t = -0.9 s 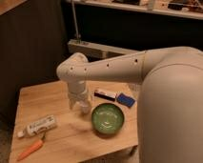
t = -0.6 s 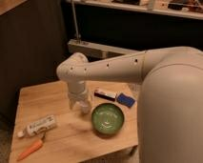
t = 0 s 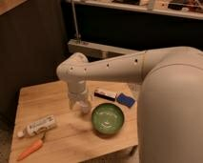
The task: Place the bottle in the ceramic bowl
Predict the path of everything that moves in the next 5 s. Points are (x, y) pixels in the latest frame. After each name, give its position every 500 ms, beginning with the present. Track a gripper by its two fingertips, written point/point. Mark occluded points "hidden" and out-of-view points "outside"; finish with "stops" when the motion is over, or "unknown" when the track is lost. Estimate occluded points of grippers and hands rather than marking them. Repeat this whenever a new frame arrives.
robot's right gripper: (71, 108)/(90, 106) (71, 108)/(90, 106) (71, 108)/(90, 106) (70, 108)/(90, 105) (67, 110)/(85, 102) (68, 112)/(80, 99) (59, 114)/(67, 98) (55, 121)/(54, 103) (54, 120)/(52, 102) (46, 117)/(42, 100) (44, 121)/(38, 105)

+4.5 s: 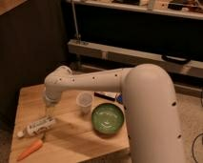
clear plastic bottle with white label: (38, 127) (38, 127) (38, 127) (38, 127) (39, 127) (39, 126) (43, 116) (60, 106) (82, 108) (99, 115) (106, 121)
robot's right gripper: (46, 117)/(42, 100) (44, 121)/(38, 105) (44, 127)/(38, 112) (45, 132)/(39, 117) (46, 133)/(42, 118) (46, 126)/(45, 123) (50, 111)/(50, 110) (69, 105)/(69, 104) (91, 108)/(91, 106) (109, 115)/(109, 114) (113, 121)/(113, 120)

